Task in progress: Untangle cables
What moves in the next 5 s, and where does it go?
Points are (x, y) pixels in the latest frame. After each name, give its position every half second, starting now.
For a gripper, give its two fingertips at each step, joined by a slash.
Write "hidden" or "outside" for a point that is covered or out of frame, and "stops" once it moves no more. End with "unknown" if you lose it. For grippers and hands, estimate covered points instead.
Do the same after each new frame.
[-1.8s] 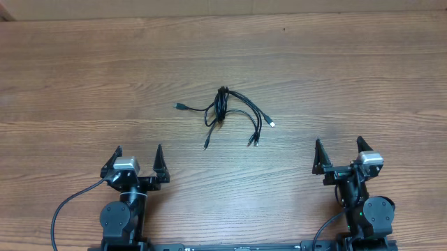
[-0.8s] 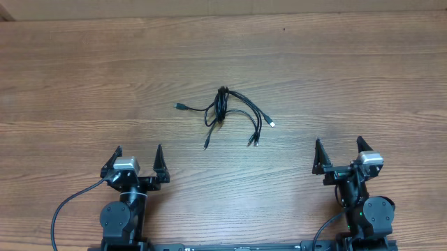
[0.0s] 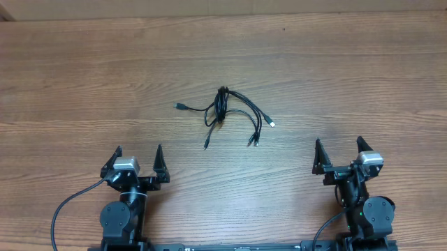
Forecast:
robot's right gripper: (320, 141)/(358, 138) (320, 141)/(358, 138) (320, 141)/(358, 138) (320, 141)/(358, 138) (320, 141)/(358, 138) (321, 141)/(358, 138) (330, 139)/(368, 139) stops

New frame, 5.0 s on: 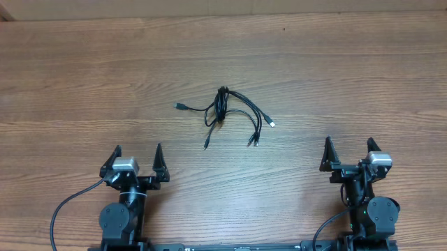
black cable bundle: (228, 110) (228, 110) (228, 110) (228, 110) (228, 110) (228, 110) (228, 110) (228, 110) (227, 103) (224, 94) (229, 97)
robot's left gripper: (121, 147)/(158, 145) (130, 153)/(166, 154) (134, 136)/(171, 136) (154, 127)/(186, 123) (177, 107)/(187, 104) (192, 127)/(210, 124) (193, 117)/(215, 115) (208, 121)/(224, 119) (219, 110)/(219, 110) (209, 100)/(210, 100) (218, 103)/(218, 104)

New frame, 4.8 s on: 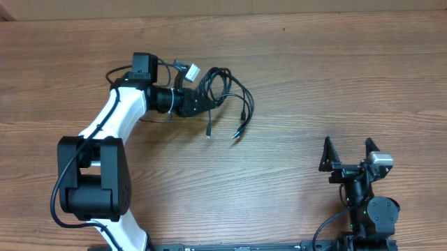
black cable bundle: (223, 96) (238, 99) (248, 102) (254, 105) (261, 111) (267, 117) (270, 121) (271, 120) (276, 125) (280, 128) (279, 128)
robot's left gripper: (214, 104)/(214, 104) (224, 104)/(224, 105) (240, 113)/(240, 113) (243, 114)/(243, 115) (246, 117)/(246, 117) (256, 125)/(256, 126) (256, 127)/(256, 127) (258, 126)/(258, 126) (263, 131)/(263, 131) (268, 134)/(268, 134) (268, 134)/(268, 134)
robot's right gripper: (330, 139)/(366, 139) (330, 136)/(362, 129) (325, 99)/(354, 85) (292, 82)/(295, 95) (288, 86)/(291, 95) (290, 85)/(292, 94) (289, 88)/(289, 100) (290, 93)/(289, 105) (290, 93)/(290, 105) (290, 94)/(290, 104) (281, 104)/(281, 106)

